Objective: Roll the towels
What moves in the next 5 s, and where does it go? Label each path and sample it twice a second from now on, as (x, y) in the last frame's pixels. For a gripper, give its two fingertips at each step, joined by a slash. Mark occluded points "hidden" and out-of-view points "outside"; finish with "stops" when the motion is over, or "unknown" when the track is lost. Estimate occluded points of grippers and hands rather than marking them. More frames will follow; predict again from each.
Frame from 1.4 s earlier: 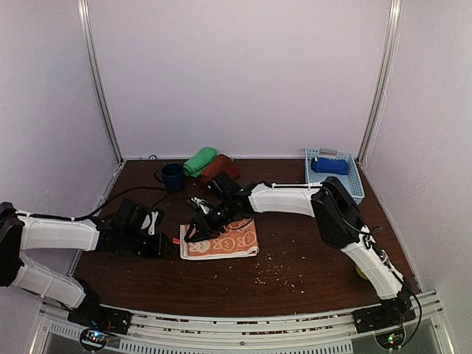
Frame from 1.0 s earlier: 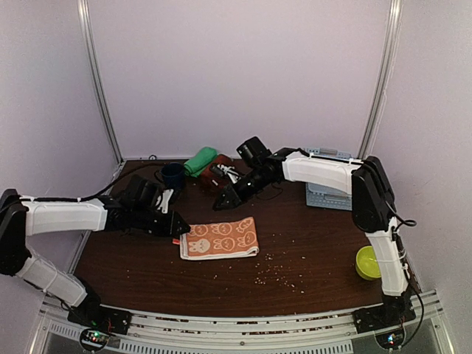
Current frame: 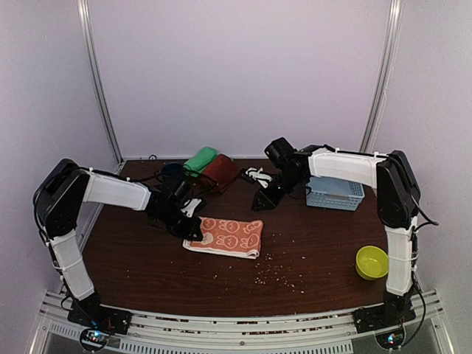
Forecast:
orange patterned towel: (224, 237) (228, 235) (232, 234) (236, 233) (238, 236) (243, 236) (244, 235) (244, 233) (246, 233) (248, 235) (251, 237)
left gripper: (201, 241)/(204, 237) (209, 240)/(212, 236) (218, 239)/(221, 235) (228, 243)/(231, 239) (240, 265)/(243, 261) (243, 266)/(246, 262) (238, 265)/(241, 261) (234, 264)/(237, 259) (235, 266)/(238, 261) (240, 271)/(243, 265) (245, 275)/(248, 269)
right gripper: (251, 208)/(254, 211) (252, 205)/(255, 208) (252, 203)/(255, 206) (248, 203)/(251, 206) (232, 216)/(236, 220) (243, 215)/(247, 219) (260, 205)/(264, 209) (277, 195)/(281, 200) (279, 200)/(283, 204) (270, 217)/(274, 220) (264, 230)/(269, 234)

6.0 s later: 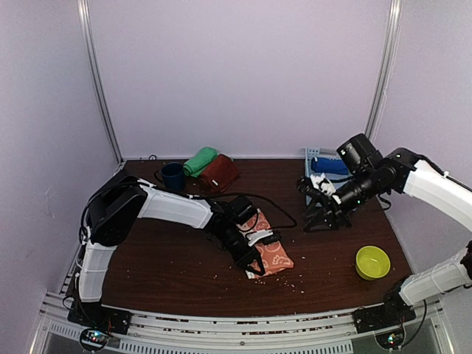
orange patterned towel: (263, 244) (259, 246) (257, 247) (256, 247) (256, 248) (255, 246) (254, 244) stops
left gripper: (262, 275)/(265, 271) (260, 278)/(263, 274) (257, 279)/(260, 275) (257, 279)/(260, 276) (255, 278)/(259, 274) (250, 270)/(253, 267) (245, 263)/(247, 259) (252, 270)/(255, 264) (254, 283)/(257, 276) (253, 284)/(256, 278) (252, 280)/(255, 274)
right gripper: (302, 215)/(304, 231) (289, 274)/(294, 281) (281, 273)/(287, 279) (277, 274)/(284, 280) (274, 275)/(280, 281) (270, 272)/(275, 276) (267, 268)/(270, 272) (267, 263)/(271, 266) (267, 261)/(272, 264) (266, 258)/(271, 261) (273, 231)/(276, 237)

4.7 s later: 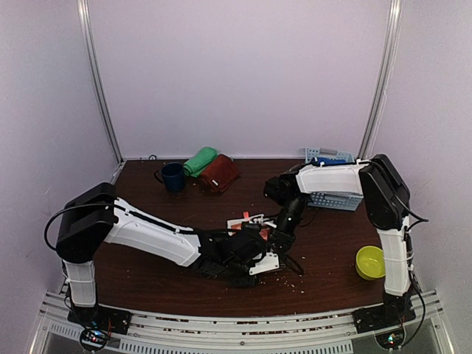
orange patterned towel: (254, 245) (249, 245) (244, 244) (241, 244) (242, 245) (242, 245) (241, 245) (245, 260) (246, 259) stops
left gripper: (254, 284)/(257, 277) (251, 278)/(254, 273) (248, 272)/(251, 268) (247, 268)/(249, 265) (247, 269)/(250, 265) (247, 269)/(250, 265) (244, 269)/(247, 265) (210, 240)/(213, 237) (225, 262)/(228, 257) (245, 290)/(248, 283) (243, 290)/(246, 283)
right gripper: (266, 256)/(271, 259) (276, 221)/(278, 228) (283, 191)/(283, 200) (285, 209)/(286, 220) (270, 262)/(275, 269) (261, 268)/(266, 274) (258, 266)/(263, 272) (256, 280)/(260, 283) (256, 275)/(260, 278) (256, 270)/(260, 272) (257, 266)/(261, 269)

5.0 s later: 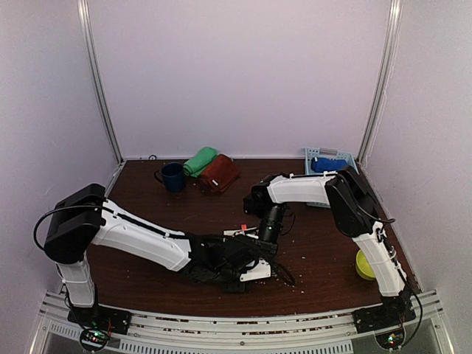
left gripper: (243, 290)/(246, 283) (245, 292)/(248, 285) (243, 282)/(246, 277) (243, 276)/(247, 271) (245, 276)/(248, 272) (245, 278)/(248, 274) (241, 275)/(245, 271) (208, 234)/(211, 231) (226, 262)/(230, 257) (238, 280)/(241, 274) (239, 283)/(243, 277)
right gripper: (256, 268)/(260, 271) (266, 240)/(269, 243) (259, 228)/(263, 231) (282, 195)/(283, 206) (279, 237)/(283, 247) (258, 275)/(263, 282) (254, 273)/(259, 279) (250, 267)/(254, 270) (253, 267)/(257, 270) (255, 267)/(259, 270) (255, 262)/(259, 265)

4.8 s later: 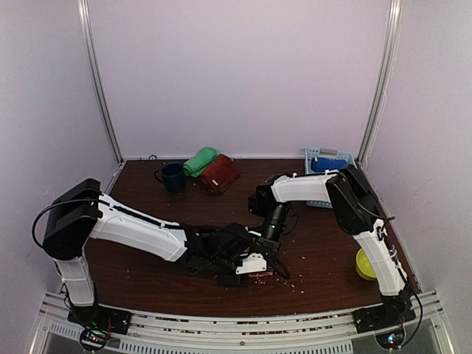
left gripper: (239, 283)/(242, 277) (240, 283)/(244, 277) (242, 282)/(246, 277) (245, 279)/(249, 274) (251, 274)/(255, 269) (252, 275)/(256, 271) (250, 273)/(253, 269) (231, 259)/(234, 255) (222, 248)/(224, 244) (239, 262)/(242, 259) (241, 272)/(244, 268)
right gripper: (255, 266)/(260, 269) (254, 254)/(258, 257) (252, 241)/(257, 244) (263, 212)/(266, 219) (283, 197)/(285, 210) (269, 266)/(273, 273) (261, 273)/(266, 279) (255, 272)/(260, 278) (254, 272)/(258, 275) (252, 262)/(256, 265) (252, 262)/(256, 265)

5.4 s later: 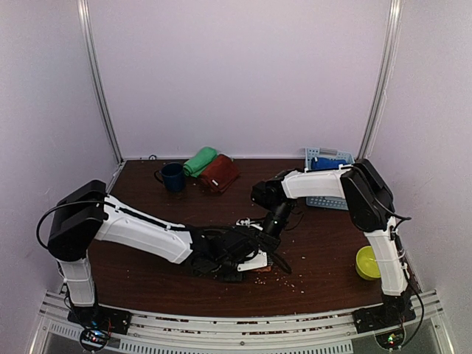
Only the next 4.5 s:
orange patterned towel: (248, 257) (248, 260) (248, 265) (253, 268) (262, 268) (263, 270) (263, 270) (261, 270) (258, 269) (255, 268)
left gripper: (241, 280)/(244, 274) (241, 280)/(244, 274) (241, 281)/(245, 276) (248, 281)/(252, 275) (259, 278)/(262, 274) (259, 278)/(263, 274) (259, 277)/(263, 273) (251, 268)/(253, 257) (236, 253)/(237, 229) (221, 237)/(221, 201)
right gripper: (252, 262)/(256, 265) (261, 247)/(265, 250) (266, 248)/(270, 251) (272, 222)/(275, 230) (285, 166)/(286, 182) (275, 242)/(284, 253) (276, 270)/(283, 277) (272, 280)/(278, 285) (265, 276)/(270, 280) (258, 272)/(262, 275)

